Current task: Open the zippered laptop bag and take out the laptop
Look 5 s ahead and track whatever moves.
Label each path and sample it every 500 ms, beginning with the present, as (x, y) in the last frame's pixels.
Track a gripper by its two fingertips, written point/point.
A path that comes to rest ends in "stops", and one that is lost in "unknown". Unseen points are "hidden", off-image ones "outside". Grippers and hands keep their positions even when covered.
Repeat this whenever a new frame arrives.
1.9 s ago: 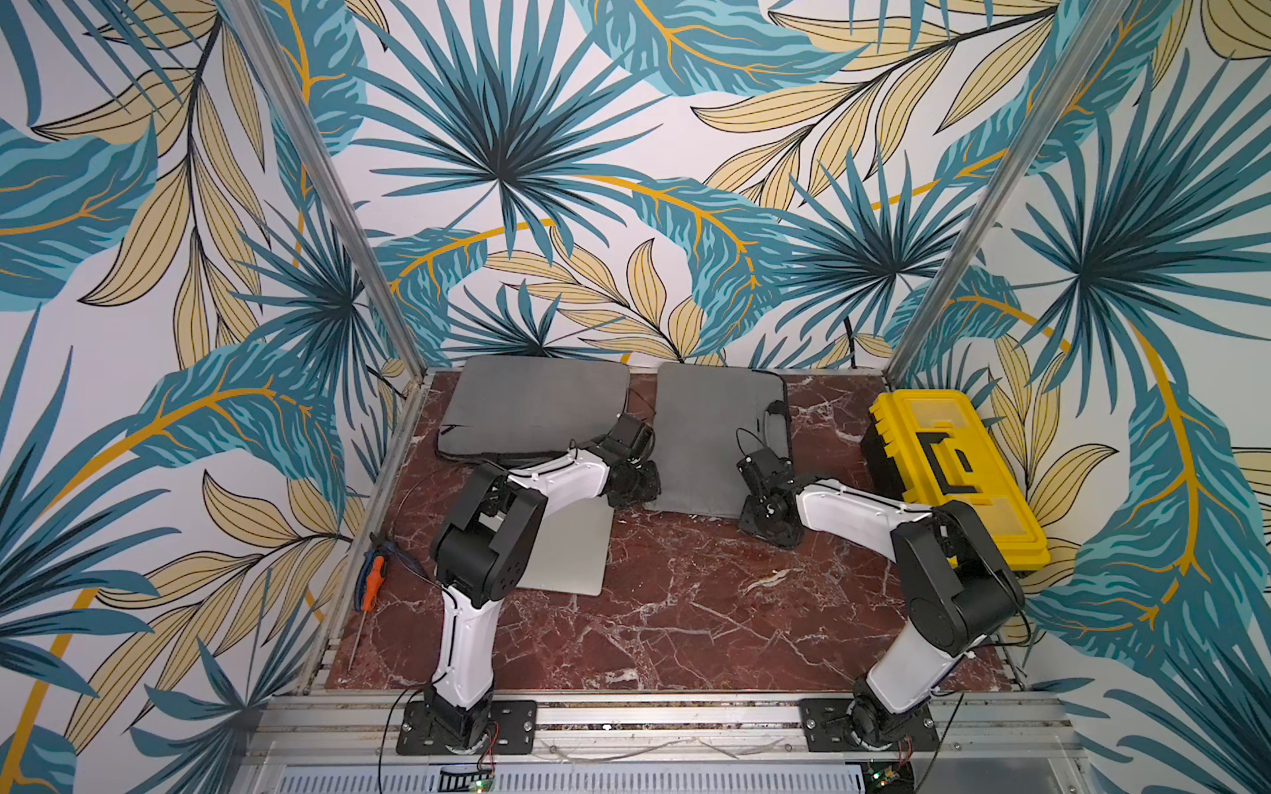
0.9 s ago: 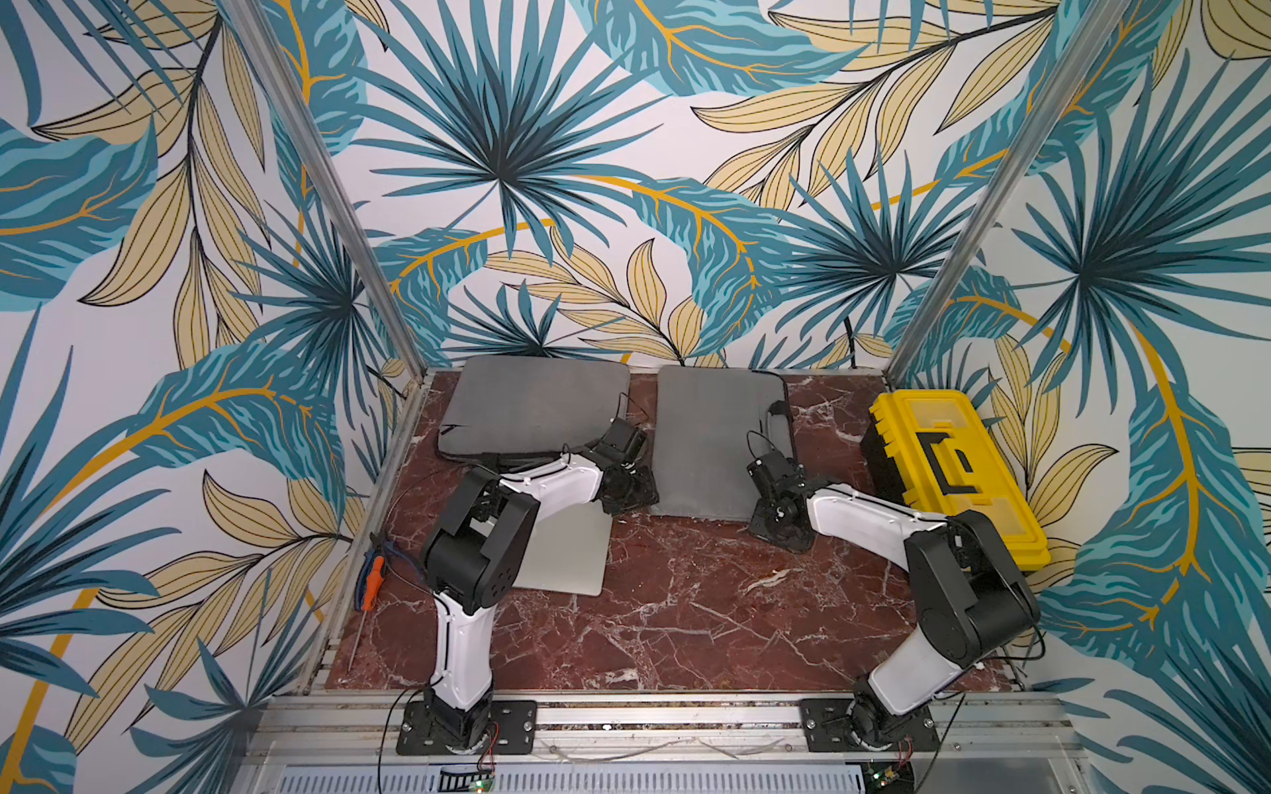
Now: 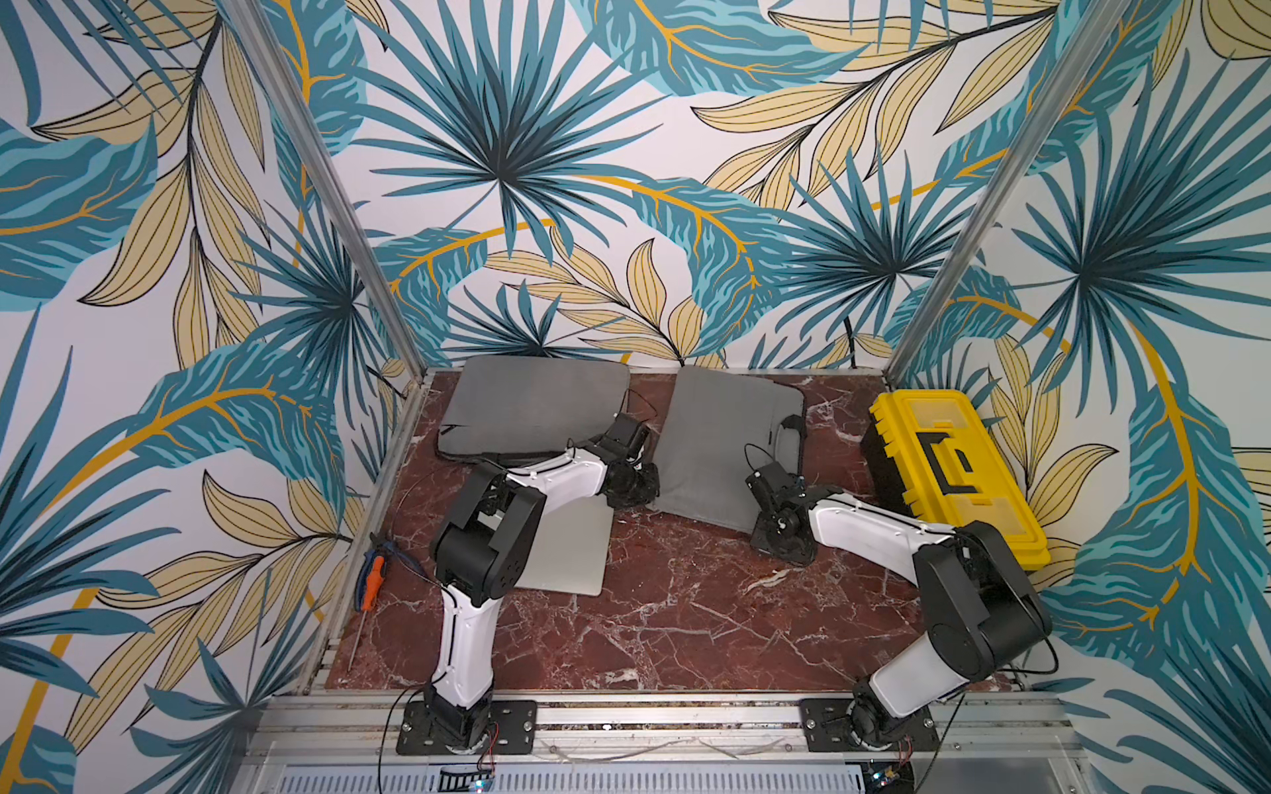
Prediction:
left gripper: (647, 500)/(655, 494) (646, 489)/(654, 483) (639, 459)/(647, 452) (646, 468)/(655, 460) (683, 503)/(696, 494) (702, 516)/(711, 508) (706, 516)/(714, 509) (710, 516)/(718, 510) (714, 516)/(722, 510) (717, 516)/(725, 510) (694, 509)/(702, 504)
right gripper: (755, 542)/(761, 536) (750, 537)/(756, 531) (726, 528)/(732, 522) (719, 524)/(725, 518) (720, 524)/(726, 518) (718, 524)/(724, 518) (726, 525)/(732, 519) (735, 526)/(741, 520) (744, 524)/(750, 518) (752, 522)/(758, 516) (727, 523)/(733, 517)

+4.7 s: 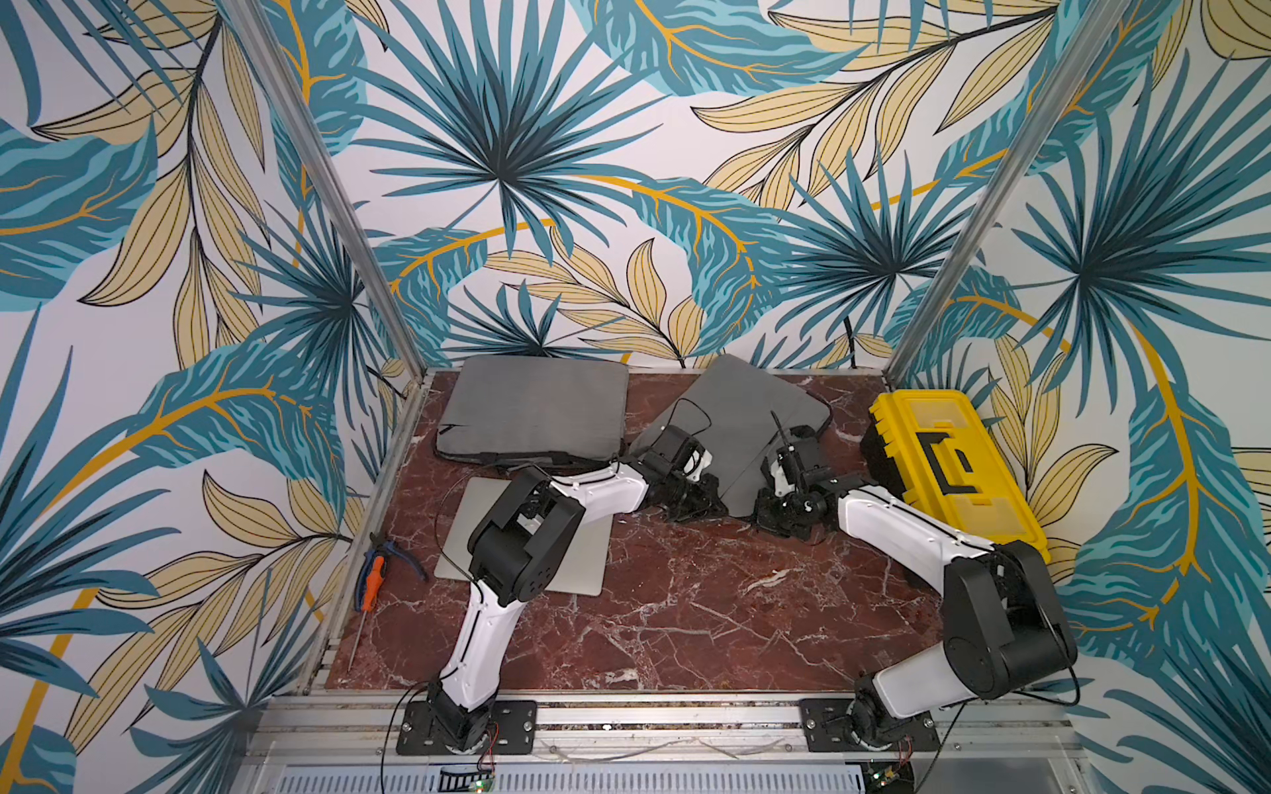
left gripper: (717, 516)/(725, 510) (683, 506)/(691, 500) (667, 502)/(675, 496) (657, 493)/(666, 486) (659, 496)/(669, 488) (667, 505)/(677, 497) stops
right gripper: (755, 522)/(761, 516) (713, 524)/(719, 518) (691, 522)/(697, 516) (682, 510)/(688, 504) (685, 510)/(691, 504) (685, 510)/(691, 504) (685, 510)/(691, 504) (684, 509)/(690, 503) (694, 511)/(700, 505) (713, 505)/(719, 499) (732, 499)/(738, 493)

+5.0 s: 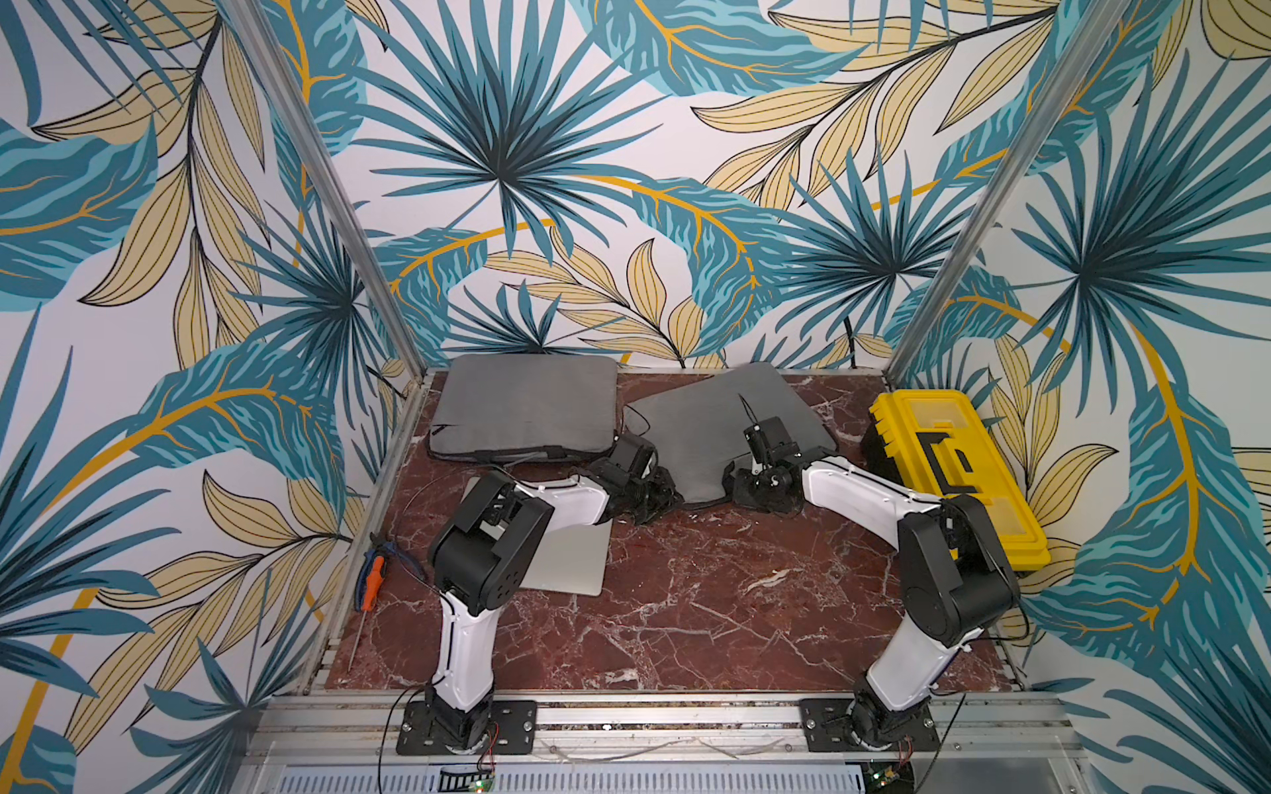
gray zippered laptop bag: (727, 431) (726, 432) (724, 436) (722, 438) (722, 443) (725, 448) (734, 451) (746, 453) (752, 451) (749, 444) (744, 439)
left gripper: (669, 508)/(677, 500) (669, 508)/(677, 500) (668, 508)/(676, 500) (660, 507)/(668, 499) (645, 504)/(654, 496) (636, 497)/(645, 489) (638, 484)/(646, 476) (643, 457)/(650, 449) (650, 444)/(657, 435) (682, 474)/(690, 465) (713, 502)/(721, 494)
right gripper: (733, 498)/(739, 492) (750, 495)/(756, 489) (765, 491)/(771, 486) (774, 491)/(780, 485) (788, 495)/(794, 490) (802, 504)/(807, 498) (804, 520)/(810, 514) (787, 539)/(793, 533) (763, 544)/(769, 538) (747, 531)/(753, 525) (733, 520)/(739, 514)

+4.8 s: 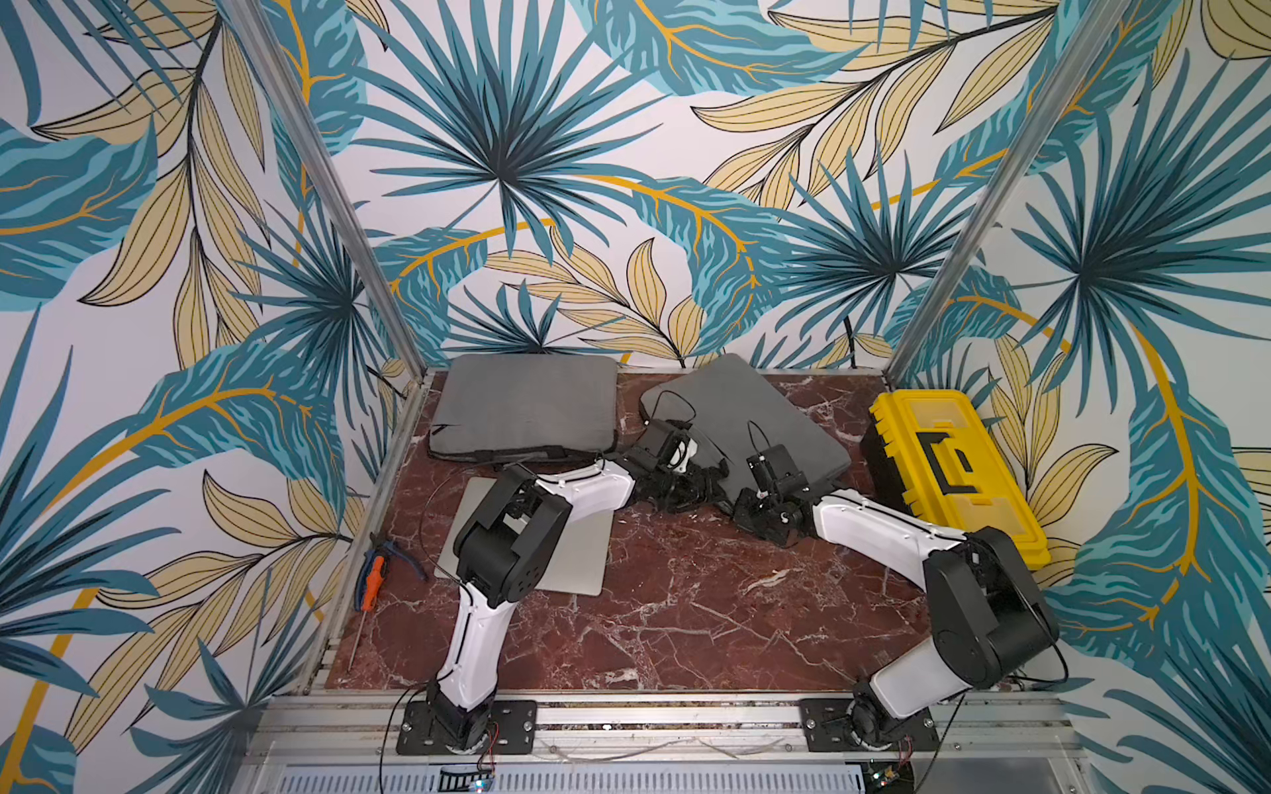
left gripper: (711, 498)/(719, 490) (715, 507)/(723, 499) (716, 510)/(724, 502) (715, 512)/(723, 504) (715, 514)/(723, 506) (714, 514)/(722, 506) (708, 512)/(716, 504) (696, 488)/(704, 474) (650, 474)/(644, 449) (612, 468)/(598, 441) (588, 468)/(574, 445)
right gripper: (735, 520)/(741, 514) (730, 519)/(736, 513) (726, 518)/(732, 512) (735, 523)/(741, 517) (747, 526)/(753, 520) (760, 525)/(766, 519) (777, 521)/(783, 515) (771, 490)/(777, 476) (718, 478)/(716, 460) (689, 482)/(685, 466) (683, 490)/(677, 478)

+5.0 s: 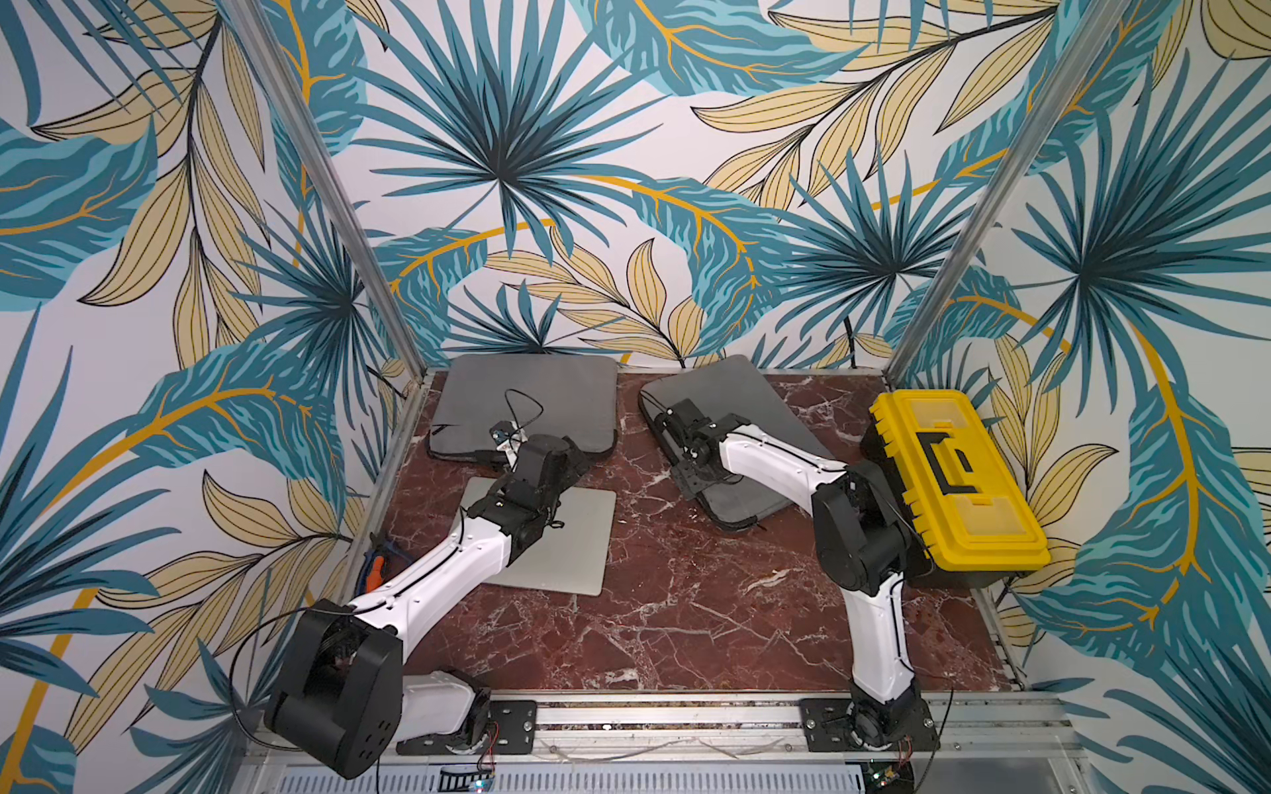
left gripper: (588, 468)/(574, 445) (588, 468)/(574, 445) (592, 472)/(580, 449) (628, 458)/(616, 434) (671, 445)/(669, 426) (695, 443)/(701, 426) (701, 443)/(709, 428) (701, 445)/(709, 431) (702, 444)/(710, 431) (700, 443)/(706, 434) (680, 451)/(686, 443)
right gripper: (683, 490)/(677, 478) (693, 480)/(687, 472) (697, 470)/(691, 463) (710, 442)/(705, 434) (720, 431)/(714, 424) stops

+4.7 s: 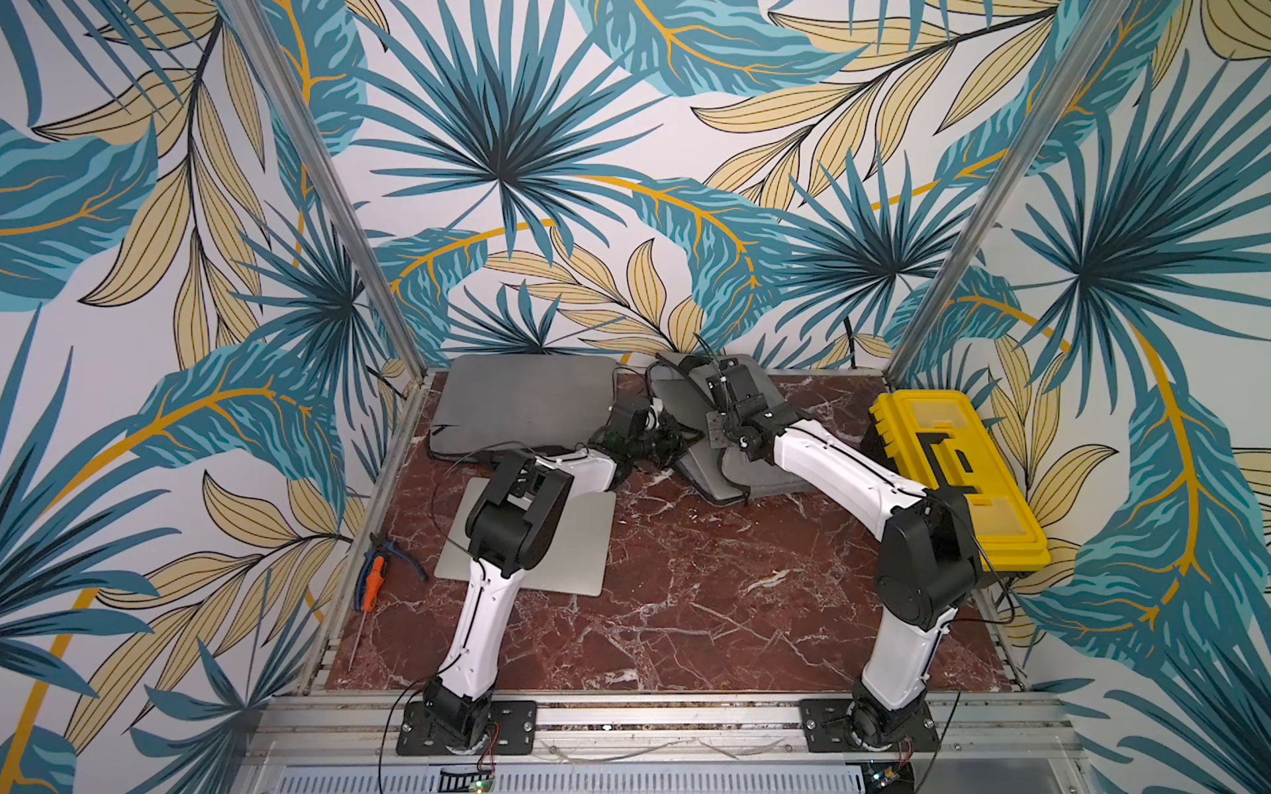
gray zippered laptop bag: (739, 427) (744, 428) (748, 428) (754, 433) (757, 439) stops
silver laptop: (727, 437) (704, 454) (680, 470) (661, 488) (655, 502) (658, 510) (666, 522) (671, 533) (675, 545) (679, 557) (683, 569)
left gripper: (695, 441)/(703, 433) (672, 457)/(678, 449) (648, 473)/(653, 465) (626, 490)/(630, 482) (618, 502)/(622, 495) (623, 510)/(626, 504) (630, 520)/(634, 514) (635, 529)/(639, 523) (641, 539)/(645, 533) (647, 549)/(651, 543) (653, 559)/(657, 553)
right gripper: (721, 439)/(715, 431) (728, 439)/(722, 432) (735, 440)/(729, 432) (743, 451)/(737, 443) (753, 483)/(749, 473) (770, 519)/(768, 510) (786, 515)/(782, 505) (794, 499)/(790, 489) (767, 469)/(764, 457) (737, 437)/(735, 423) (705, 420)/(703, 408)

